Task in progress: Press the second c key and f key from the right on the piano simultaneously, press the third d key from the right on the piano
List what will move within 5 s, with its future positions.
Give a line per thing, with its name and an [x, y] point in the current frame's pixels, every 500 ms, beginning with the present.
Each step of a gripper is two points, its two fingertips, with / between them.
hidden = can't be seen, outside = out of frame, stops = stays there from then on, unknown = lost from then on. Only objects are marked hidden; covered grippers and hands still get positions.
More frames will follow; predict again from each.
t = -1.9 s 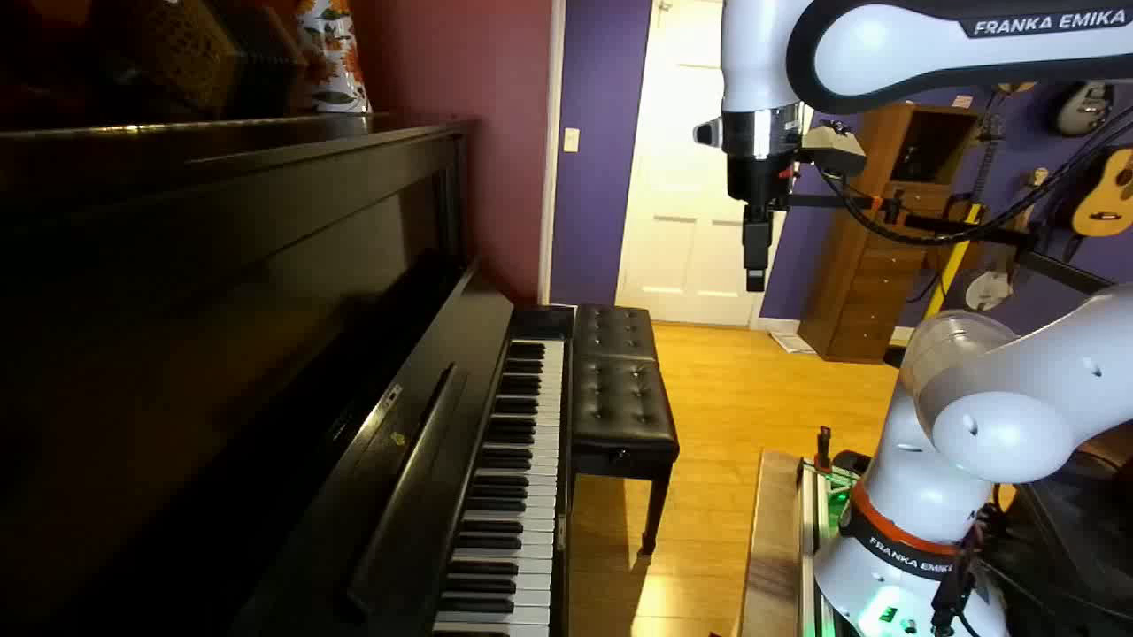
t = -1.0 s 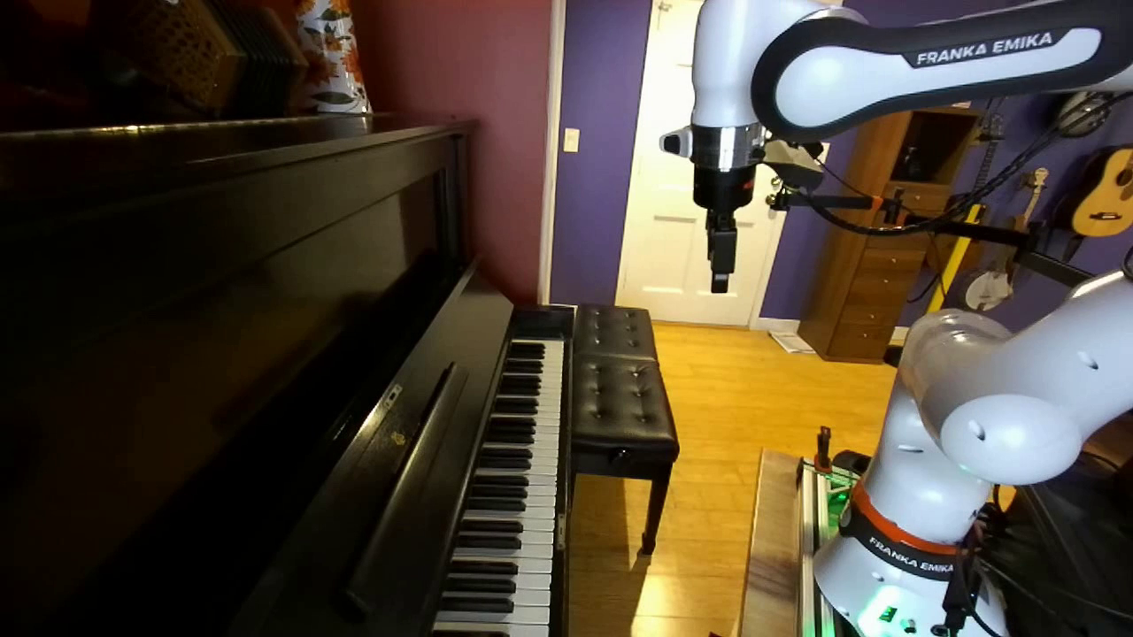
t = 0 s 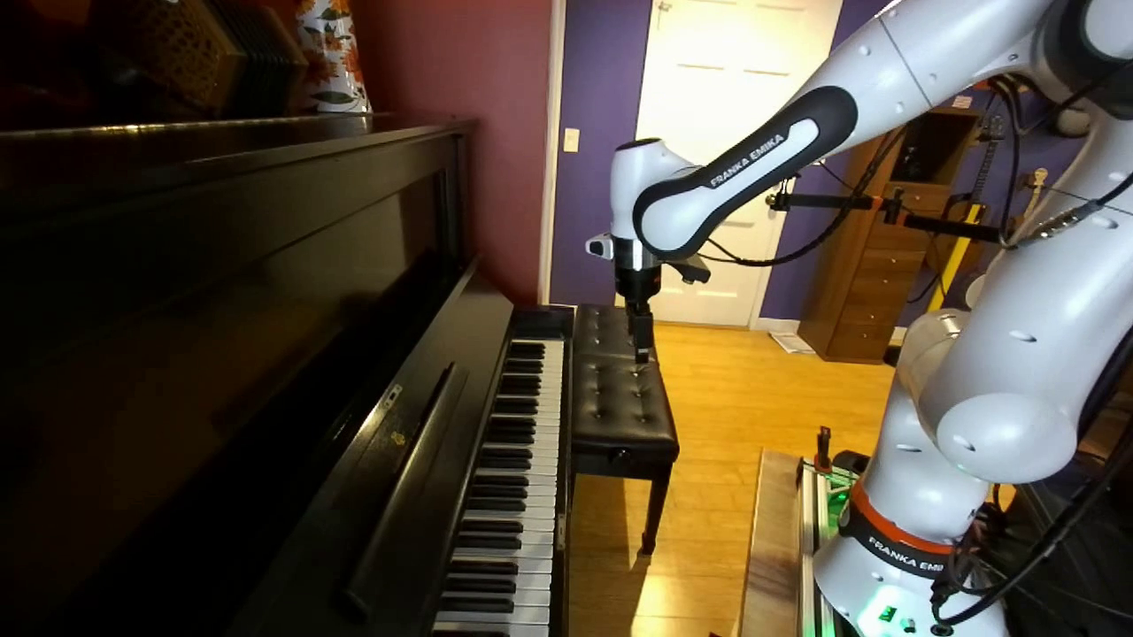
gripper: [635, 334]/[643, 360] [614, 362]/[615, 388] [609, 365]/[610, 391] [594, 371]/[595, 397] [578, 391]/[576, 418] [567, 404]/[561, 431] [554, 409]/[548, 436] [548, 414]/[541, 442] [546, 415]/[540, 443] [545, 417]/[541, 445] [542, 426]/[540, 454]

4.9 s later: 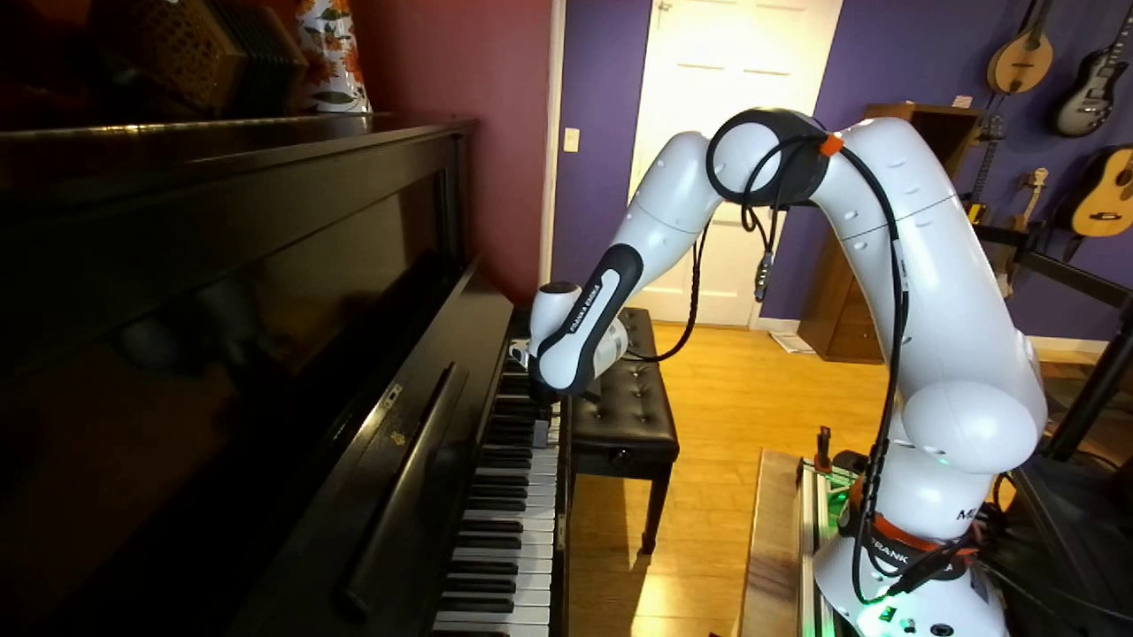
gripper: [542, 424]/[540, 453] [542, 426]/[540, 453] [543, 423]/[540, 451] [551, 396]/[548, 424] [571, 383]/[569, 412] [581, 387]/[581, 417] [573, 401]/[574, 423] [569, 424]/[569, 428] [558, 444]/[558, 445] [552, 457]/[552, 458] [551, 464]/[551, 464]

